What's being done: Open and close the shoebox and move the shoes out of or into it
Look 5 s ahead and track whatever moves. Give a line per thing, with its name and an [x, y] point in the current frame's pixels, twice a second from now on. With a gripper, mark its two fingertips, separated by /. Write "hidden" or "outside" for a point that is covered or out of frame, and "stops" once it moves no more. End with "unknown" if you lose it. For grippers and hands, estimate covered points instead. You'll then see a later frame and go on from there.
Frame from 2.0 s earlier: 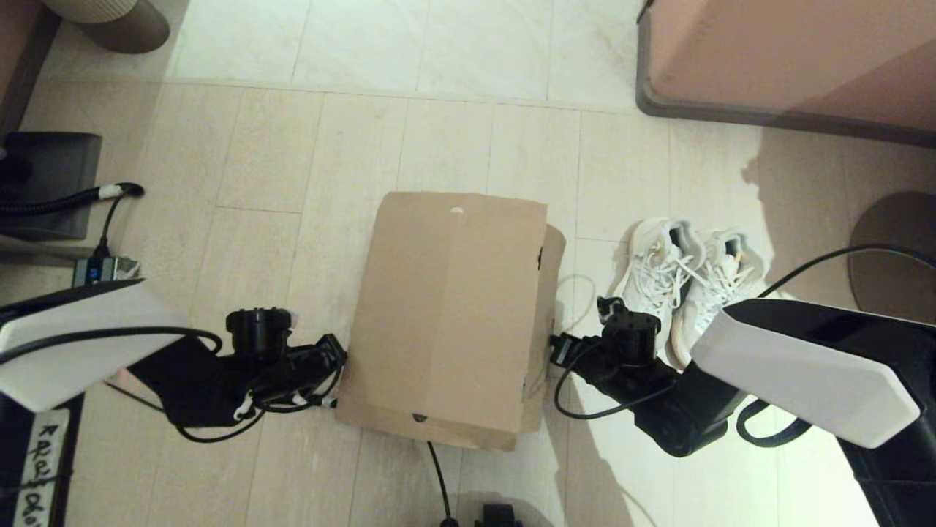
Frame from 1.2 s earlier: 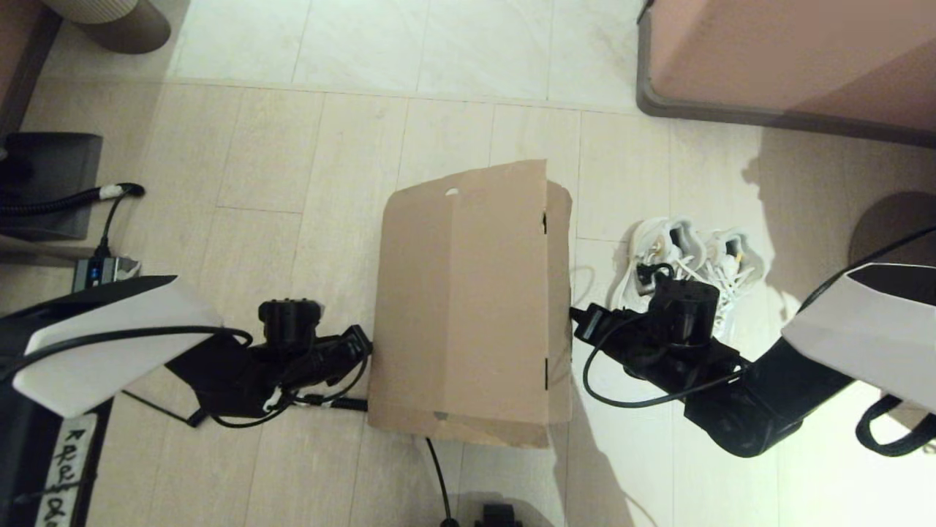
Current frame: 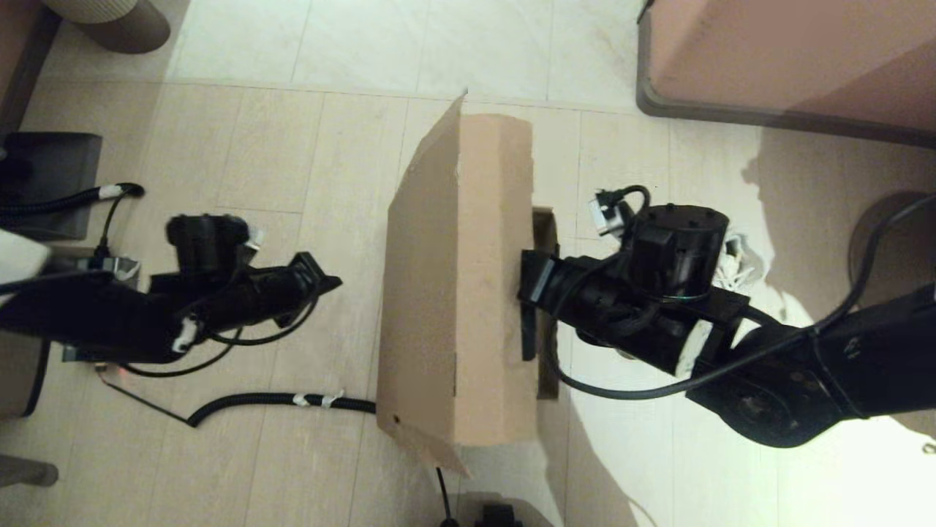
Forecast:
brown cardboard shoebox: [465, 287] [392, 283] [356, 285] [375, 295] [395, 305] stops
robot's left gripper: [325, 273]/[327, 271] [173, 129]/[174, 126] outside outside outside outside outside outside outside outside outside
robot's right gripper: [502, 270]/[504, 270] [386, 276]/[388, 277] [317, 322]/[319, 322] [445, 283]/[447, 283] [747, 228]/[749, 229] [854, 254]/[857, 255] [879, 268]/[881, 270] [886, 273]/[888, 274] [879, 292]/[881, 294] [843, 292]/[846, 293] [787, 249]/[790, 250]

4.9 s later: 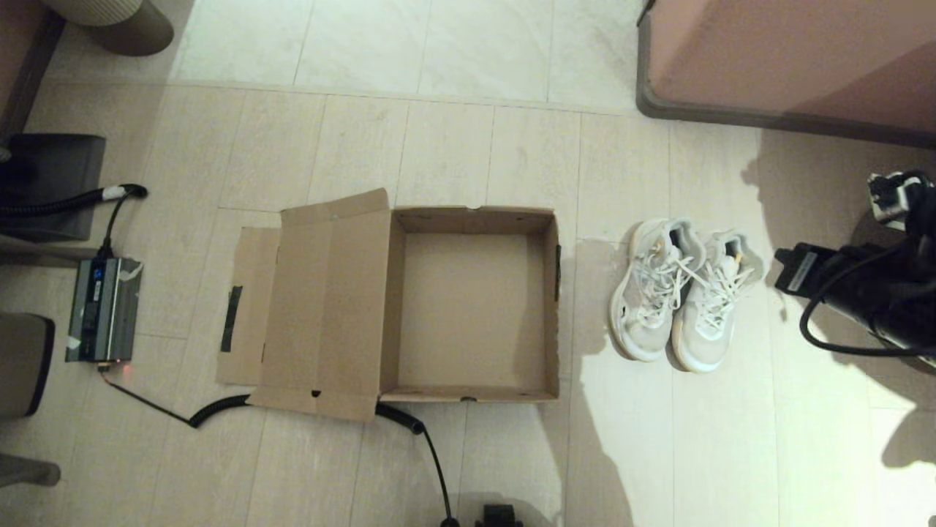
white sneaker: [651, 288] [651, 288] [651, 288] [650, 288] [650, 288] [653, 294] [663, 262] [628, 223] [542, 218] [460, 217] [444, 261]
white sneaker: [714, 300] [714, 300] [714, 300] [711, 299] [708, 298] [709, 301] [726, 266] [701, 224] [618, 219] [538, 216] [517, 257]
robot's right gripper: [791, 256]/[794, 257] [739, 238]/[764, 241] [710, 254]/[759, 261] [688, 253]/[740, 261] [686, 252]/[721, 257] [695, 259]/[705, 260] [729, 215]/[740, 217] [690, 129]/[702, 134] [609, 100]/[621, 107] [510, 135]/[522, 143] [463, 205]/[475, 211]

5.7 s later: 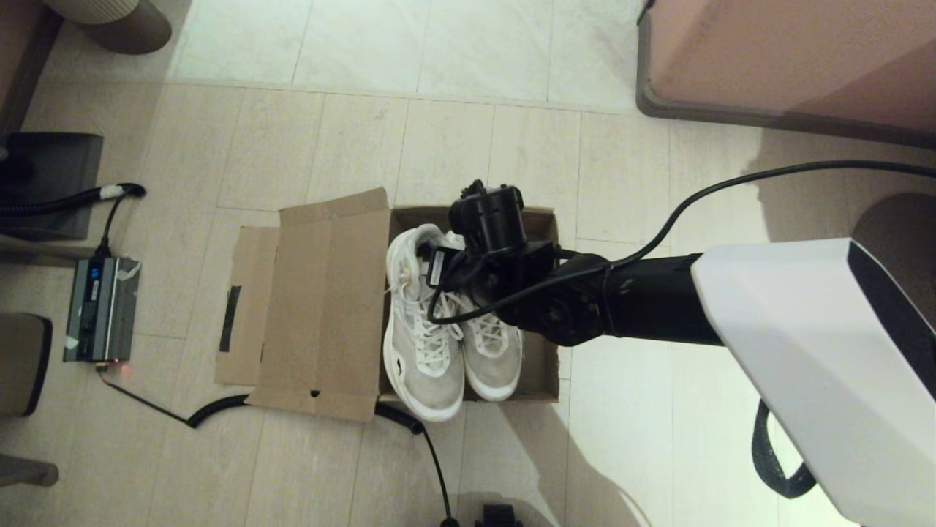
robot's left gripper: outside outside outside outside outside outside outside outside [79, 236]/[81, 235] [53, 285]/[81, 265] [99, 299]/[129, 280]
robot's right gripper: [442, 261]/[453, 263] [456, 267]/[466, 268] [459, 265]/[470, 266] [449, 261]/[489, 265] [484, 230]/[511, 235] [579, 253]/[581, 254] [730, 219]/[733, 220] [806, 175]/[809, 176] [786, 185]/[789, 186] [831, 234]/[834, 235] [829, 258]/[832, 259]

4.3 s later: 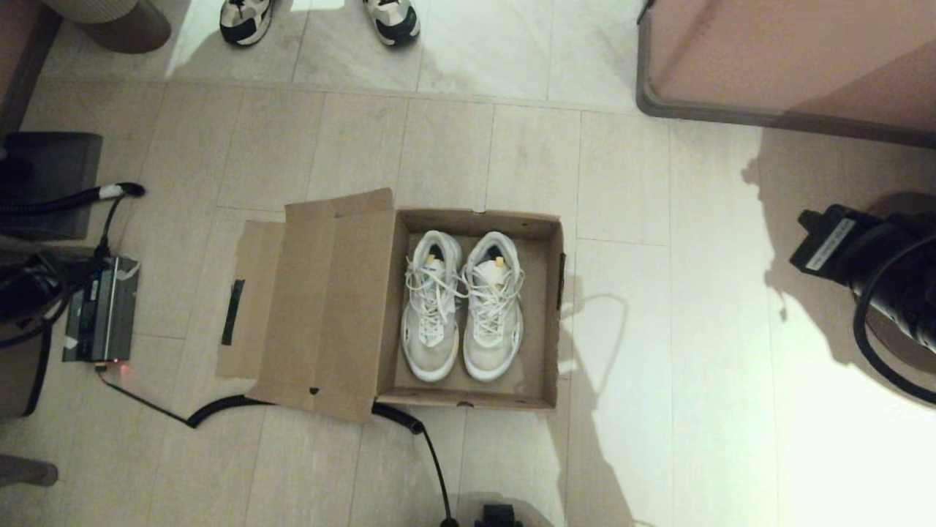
brown cardboard shoebox: [396, 306] [396, 306] [396, 306] [396, 306] [396, 306] [396, 306] [396, 306] [398, 304] [396, 302] [388, 294] [382, 285]
robot's left gripper: [58, 277]/[79, 261] [75, 294]/[105, 274] [153, 306]/[183, 289] [178, 314]/[208, 300] [198, 322]/[225, 306] [215, 325]/[241, 309] [214, 324]/[239, 309] [224, 320]/[228, 318] [217, 313]/[218, 312] [195, 284]/[196, 284] [191, 272]/[192, 272]
robot's right gripper: [815, 219]/[819, 220] [833, 251]/[836, 252] [819, 266]/[822, 267] [812, 288]/[815, 288] [804, 295]/[808, 295] [803, 291]/[807, 292] [800, 290]/[803, 290] [794, 285]/[797, 285] [754, 265]/[757, 266] [664, 282]/[666, 283] [641, 330]/[643, 331]

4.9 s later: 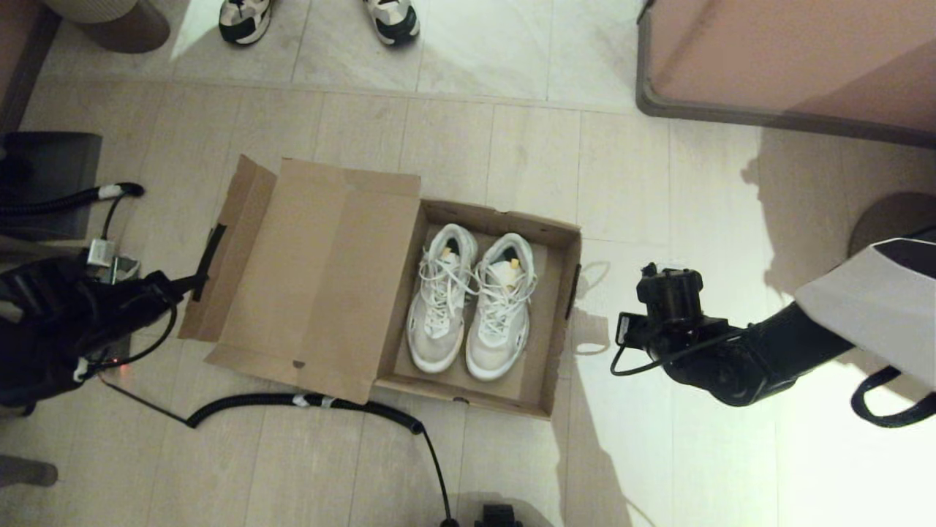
brown cardboard shoebox: [382, 287] [384, 275] [373, 258] [361, 238] [365, 243] [369, 248] [382, 256] [422, 270] [444, 281] stops
white sneaker: [442, 297] [458, 294] [463, 290] [455, 278] [435, 278] [414, 277] [399, 277] hidden hidden hidden hidden
white sneaker: [502, 306] [520, 306] [522, 303] [513, 290] [492, 286] [472, 283] [456, 281] hidden hidden hidden hidden
robot's left gripper: [190, 274]/[191, 273] [184, 248]/[185, 247] [185, 222]/[186, 221] [176, 198]/[177, 197] [150, 182]/[151, 180] [209, 203]/[210, 202] [263, 250]/[264, 249] [284, 250]/[309, 226] [324, 241]/[361, 205] [220, 231]/[246, 202] [25, 287]/[28, 286]
robot's right gripper: [644, 325]/[646, 325] [609, 346]/[611, 346] [590, 332]/[592, 332] [577, 310]/[579, 310] [550, 303]/[551, 303] [529, 297]/[531, 297] [528, 300]/[530, 300] [548, 302]/[550, 302] [666, 244]/[668, 245] [858, 243]/[861, 244] outside

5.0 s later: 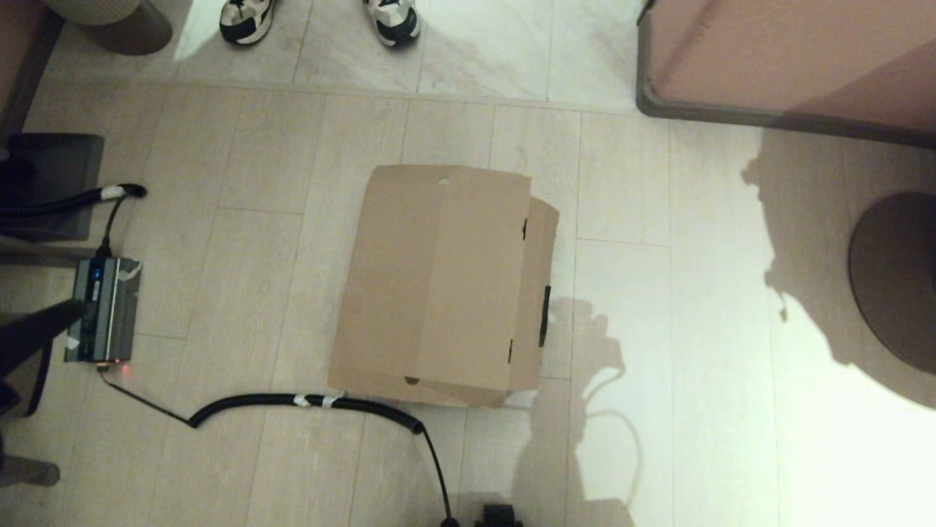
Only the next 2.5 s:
robot's left gripper: [25, 287]/[28, 286] outside outside outside stops

